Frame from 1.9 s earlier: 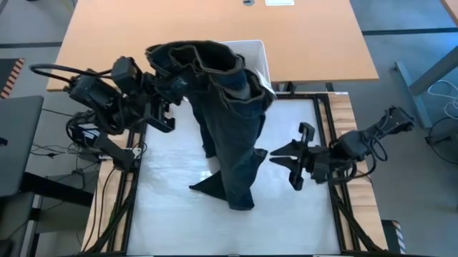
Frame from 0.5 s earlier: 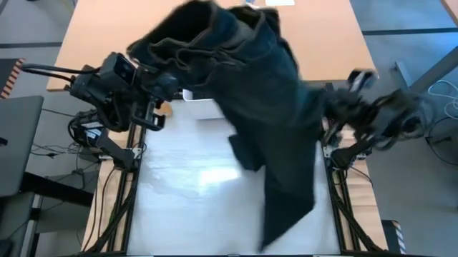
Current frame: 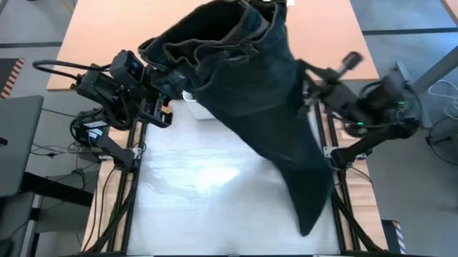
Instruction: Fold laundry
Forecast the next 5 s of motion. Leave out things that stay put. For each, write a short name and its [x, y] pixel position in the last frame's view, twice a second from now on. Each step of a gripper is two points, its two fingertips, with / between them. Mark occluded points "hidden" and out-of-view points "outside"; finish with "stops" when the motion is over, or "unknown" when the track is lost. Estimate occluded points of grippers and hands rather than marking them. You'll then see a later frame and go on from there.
dark blue jeans: [250, 94] [241, 69] [233, 87] [258, 90] [293, 51] [278, 91] [262, 130] [245, 163] [225, 167] [219, 164] [218, 161]
robot's left gripper: [188, 51]/[188, 54] [172, 36]/[171, 38] [168, 35]/[166, 37] [161, 30]/[160, 33] outside [164, 13]/[163, 15] [204, 135]/[204, 136] [196, 192]/[196, 194] [178, 199]/[178, 201] [177, 199]/[176, 201] [165, 197]/[165, 198]
robot's right gripper: [298, 63]/[300, 61] [328, 32]/[331, 30] [304, 96]/[305, 93] [354, 63]/[357, 60] outside [328, 34]/[330, 31] [277, 152]/[277, 151] [259, 213]/[258, 209] [273, 196]/[271, 186] [260, 174]/[261, 167] [273, 161]/[273, 161]

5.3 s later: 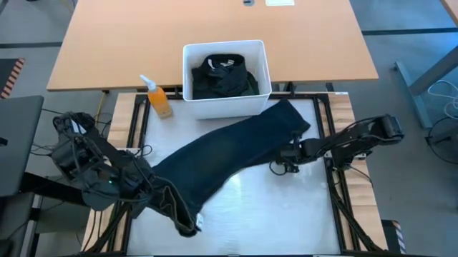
dark blue jeans: [218, 158] [209, 160] [206, 161] [200, 163] [199, 163] [203, 161] [206, 159] [213, 157] [223, 153] [231, 153] [237, 156]
robot's left gripper: [156, 198]/[157, 199] [135, 200]/[136, 201] [143, 195]/[144, 196] [145, 188]/[145, 189] [145, 184]/[145, 185] [145, 184]/[145, 185] [150, 177]/[150, 178] [157, 171]/[157, 172] [171, 170]/[171, 171] [196, 186]/[196, 187] [201, 185]/[201, 187]
robot's right gripper: [288, 150]/[288, 149] [289, 146]/[289, 145] [283, 144]/[283, 143] [256, 154]/[256, 154] [276, 156]/[276, 155] [282, 152]/[282, 147] [248, 150]/[248, 145] [235, 167]/[236, 163] [266, 146]/[268, 142] [237, 162]/[238, 157] [237, 173]/[238, 169]

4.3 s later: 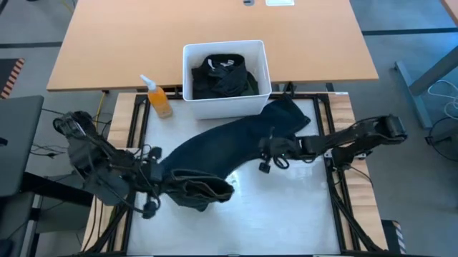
dark blue jeans: [229, 151] [235, 155] [241, 158] [247, 161] [244, 164] [242, 166] stops
robot's left gripper: [185, 183]/[185, 185] [200, 188]/[200, 189] [204, 192]/[203, 194] [183, 216]/[182, 217] [177, 219]/[176, 221] [175, 217]/[172, 219] [172, 212]/[168, 216] [165, 199]/[163, 204] [163, 203]/[159, 211] [166, 197]/[163, 204] [175, 192]/[172, 201]
robot's right gripper: [250, 150]/[252, 145] [230, 170]/[231, 165] [255, 174]/[255, 170] [266, 165]/[267, 161] [265, 161]/[266, 157] [265, 161]/[266, 157] [265, 162]/[266, 157] [264, 161]/[266, 157] [264, 160]/[266, 156] [263, 164]/[264, 159] [244, 175]/[243, 170]

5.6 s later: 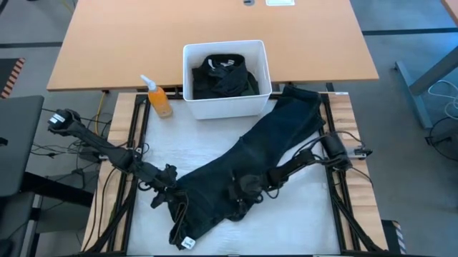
dark blue jeans: [242, 167] [248, 169] [253, 171] [251, 172] [248, 172] [241, 173] [230, 175] [221, 176] [216, 178] stops
robot's left gripper: [183, 193]/[180, 202] [182, 193]/[178, 203] [183, 189]/[178, 199] [187, 178]/[183, 190] [209, 209]/[206, 219] [171, 217]/[171, 227] [152, 224]/[154, 234] [197, 186]/[198, 197] [167, 212]/[169, 221] [163, 214]/[166, 223] [163, 214]/[166, 223]
robot's right gripper: [222, 198]/[220, 193] [248, 188]/[248, 183] [255, 191]/[254, 186] [254, 191]/[253, 186] [250, 186]/[249, 181] [263, 165]/[263, 160] [265, 156]/[265, 151] [275, 149]/[275, 144] [284, 144]/[285, 140] [286, 150]/[287, 146] [295, 131]/[297, 127]

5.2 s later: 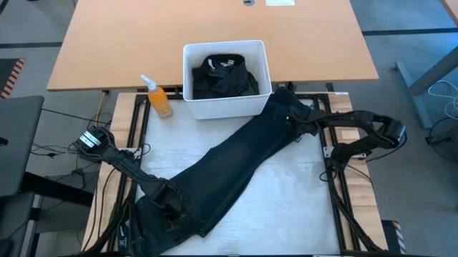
dark blue jeans: [215, 176] [215, 176] [215, 176] [215, 176] [211, 179] [209, 180] [208, 181] [208, 181] [209, 182] [212, 187] [218, 195]
robot's left gripper: [163, 214]/[166, 223] [163, 215]/[166, 224] [162, 216]/[165, 226] [160, 217]/[164, 227] [155, 221]/[158, 231] [155, 225]/[158, 234] stops
robot's right gripper: [303, 123]/[306, 119] [299, 121]/[302, 118] [295, 134]/[298, 130] [305, 123]/[308, 120] [311, 114]/[313, 112] [282, 104]/[284, 102] [278, 106]/[285, 100] [278, 109]/[282, 105] [286, 114]/[286, 114] [300, 176]/[300, 176] [323, 242]/[323, 242]

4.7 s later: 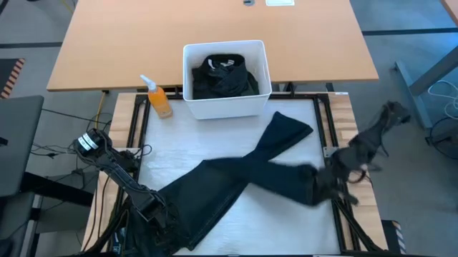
robot's right gripper: [314, 210]/[314, 210] [323, 244]/[323, 244] [317, 210]/[317, 205] [293, 172]/[294, 165] [282, 137]/[286, 131] [277, 117]/[283, 112] [272, 118]/[276, 114] [289, 97]/[289, 97] [301, 107]/[301, 106] [293, 111]/[293, 110] [313, 142]/[313, 141]

